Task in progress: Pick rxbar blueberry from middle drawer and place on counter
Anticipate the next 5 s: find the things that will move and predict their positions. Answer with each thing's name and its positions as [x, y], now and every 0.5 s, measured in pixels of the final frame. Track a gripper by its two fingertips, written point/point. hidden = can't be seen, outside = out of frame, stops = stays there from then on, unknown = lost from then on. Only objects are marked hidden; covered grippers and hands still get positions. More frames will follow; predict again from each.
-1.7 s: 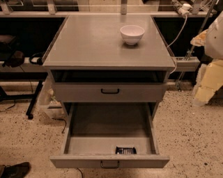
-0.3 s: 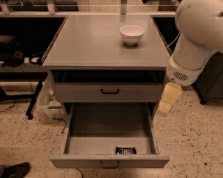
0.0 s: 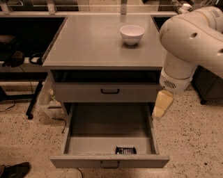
robot gripper with yellow fingers: [155, 119]/[179, 79] [153, 121]/[185, 86] [152, 122]/[187, 88] [150, 119]/[189, 94] [145, 117]/[188, 101] [139, 115]/[186, 109] [133, 113]/[184, 116] [133, 113]/[183, 119] [131, 115]/[180, 125] [121, 120]/[166, 131] [111, 126]/[153, 135]

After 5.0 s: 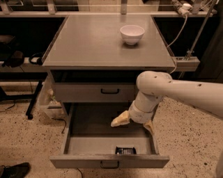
robot gripper with yellow fingers: [111, 126]/[153, 135] [108, 131]/[147, 139] [107, 135]/[144, 142] [107, 138]/[143, 144] [107, 141]/[141, 145] [106, 143]/[140, 147] [107, 145]/[139, 149] [107, 148]/[139, 151] [110, 150]/[139, 152] [113, 152]/[138, 153] [116, 153]/[136, 154]

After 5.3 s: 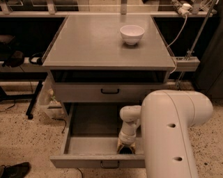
dark blue rxbar: [126, 151] [128, 151] [130, 149] [131, 139] [132, 130] [132, 118] [130, 102] [130, 90] [130, 79] [122, 64] [112, 54]
robot gripper with yellow fingers: [118, 153]/[134, 154] [120, 152]/[137, 153] [122, 149]/[139, 151] [122, 140]/[140, 142] [123, 130]/[142, 132] [123, 118]/[142, 121] [121, 102]/[141, 105] [120, 90]/[141, 94] [120, 78]/[142, 82] [112, 63]/[134, 68] [101, 53]/[123, 58]

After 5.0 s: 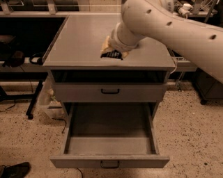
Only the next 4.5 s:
dark blue rxbar: [112, 54] [103, 49] [99, 47] [99, 48] [99, 49] [100, 52] stops
robot gripper with yellow fingers: [101, 53]/[123, 58] [93, 48]/[113, 53] [89, 47]/[109, 51] [89, 47]/[109, 52] [89, 48]/[109, 52] [81, 42]/[122, 52] [85, 39]/[126, 50] [95, 34]/[137, 48] [105, 29]/[147, 45] [111, 26]/[153, 43]

